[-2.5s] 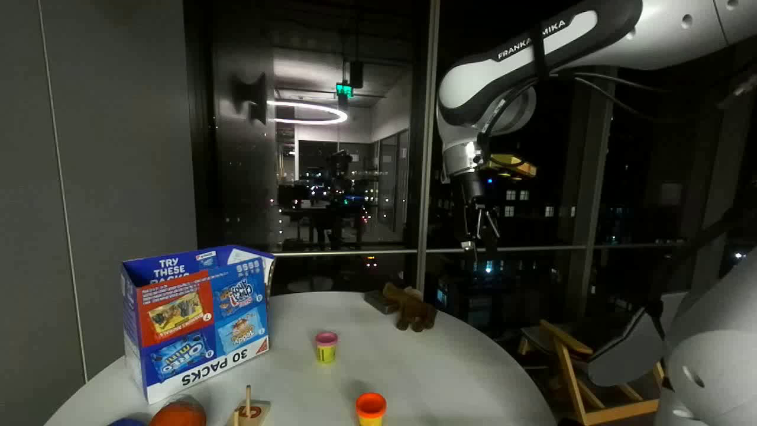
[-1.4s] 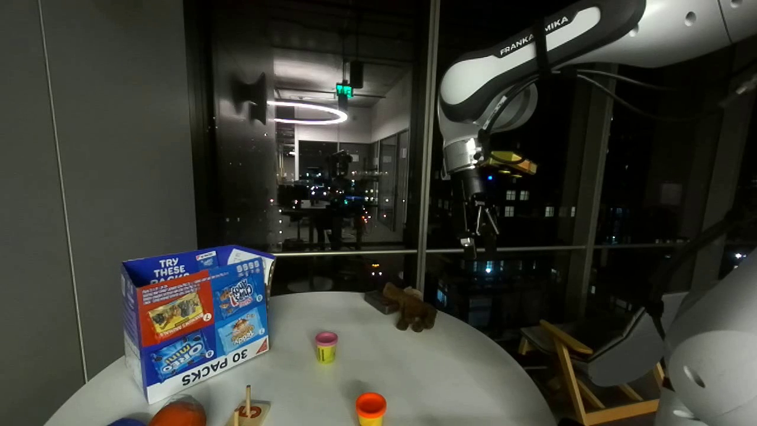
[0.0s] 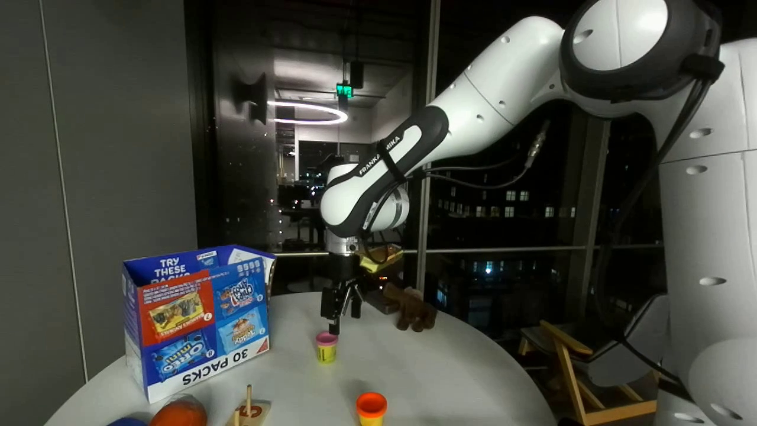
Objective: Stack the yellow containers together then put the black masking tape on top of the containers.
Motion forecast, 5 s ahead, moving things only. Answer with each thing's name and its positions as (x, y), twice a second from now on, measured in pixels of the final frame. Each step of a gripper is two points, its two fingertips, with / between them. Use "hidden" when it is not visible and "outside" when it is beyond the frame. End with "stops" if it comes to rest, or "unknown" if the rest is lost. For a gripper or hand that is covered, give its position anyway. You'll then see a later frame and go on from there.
yellow container with pink lid: (326, 347) (327, 347) (327, 347) (328, 345) (340, 314) (365, 294) (382, 328) (398, 352) (395, 355) (391, 364) (388, 379)
gripper: (356, 317)/(336, 333) (348, 330)/(329, 348) (335, 338)/(316, 356) (333, 342)/(324, 353) (342, 314)/(334, 323) (369, 290)/(361, 297) (383, 323)/(378, 334) (400, 347)/(400, 361) (394, 345)/(400, 359) (390, 358)/(401, 373) (384, 372)/(398, 387)

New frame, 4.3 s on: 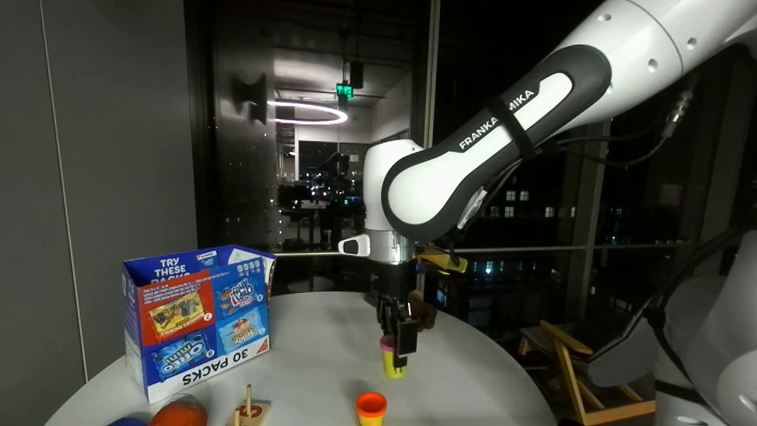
yellow container with pink lid: (393, 357) (389, 372) (385, 385) (376, 391) (370, 391) (370, 388) (370, 384) (372, 379) (373, 384) (369, 393) (367, 393)
gripper: (391, 350)/(400, 365) (386, 366)/(399, 381) (382, 378)/(396, 393) (372, 388)/(387, 402) (362, 386)/(377, 401) (361, 379)/(376, 395) (366, 377)/(380, 392) (367, 372)/(381, 387) (369, 377)/(383, 392) (364, 386)/(378, 402) (361, 386)/(376, 402)

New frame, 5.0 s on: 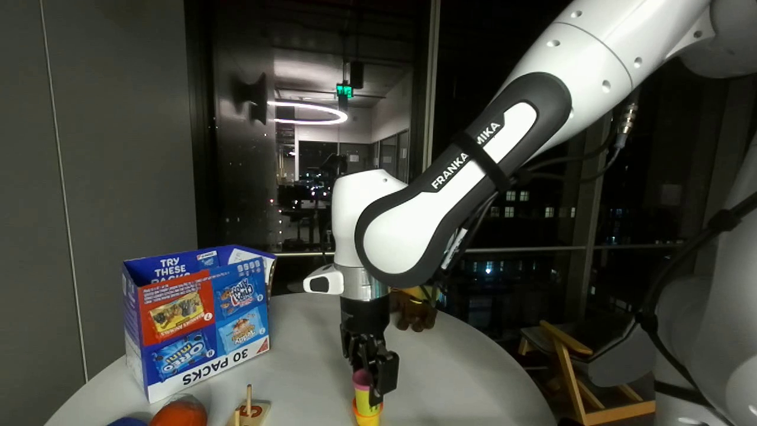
gripper: (361, 386)/(376, 402) (358, 383)/(372, 400) (360, 381)/(373, 397) (360, 379)/(373, 396) (363, 375)/(375, 392) (366, 376)/(378, 393) (367, 377)/(379, 393) (368, 375)/(382, 395) (365, 360)/(388, 391) (369, 357)/(398, 384) (380, 377)/(420, 399)

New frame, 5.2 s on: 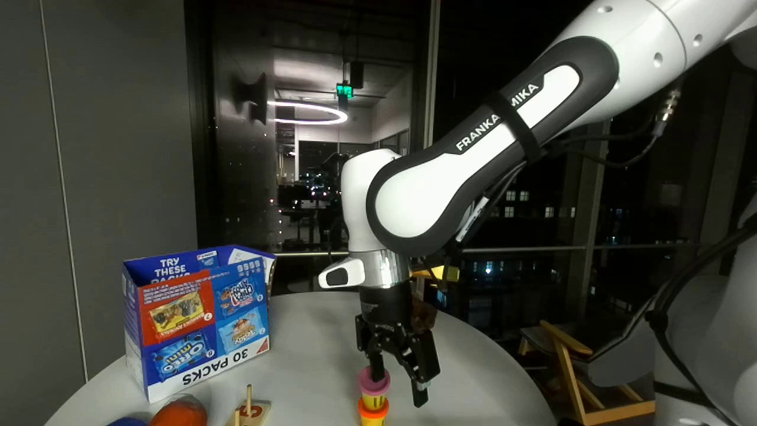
black tape roll: hidden hidden hidden hidden hidden hidden hidden hidden hidden (328, 397) (362, 363)
gripper: (380, 378)/(420, 399) (374, 371)/(417, 395) outside outside outside outside outside outside outside (311, 397)/(341, 408) (349, 359)/(376, 370)

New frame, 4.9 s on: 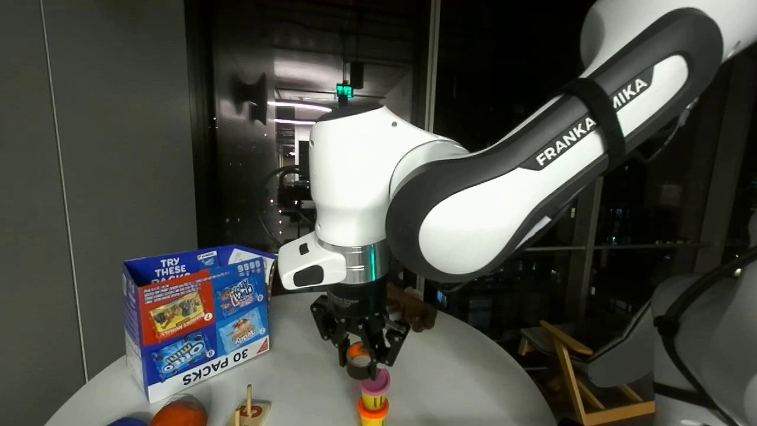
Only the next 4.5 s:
black tape roll: (360, 361) (380, 375) (381, 381) (378, 370) (375, 359) (376, 360) (375, 366) stops
gripper: (345, 359)/(373, 371) (367, 373)/(394, 384) (369, 382)/(396, 393) (364, 370)/(391, 382) (364, 357)/(390, 369) (364, 358)/(390, 370) (358, 364)/(384, 377) (340, 341)/(385, 364) (360, 376)/(413, 399) (370, 386)/(430, 418)

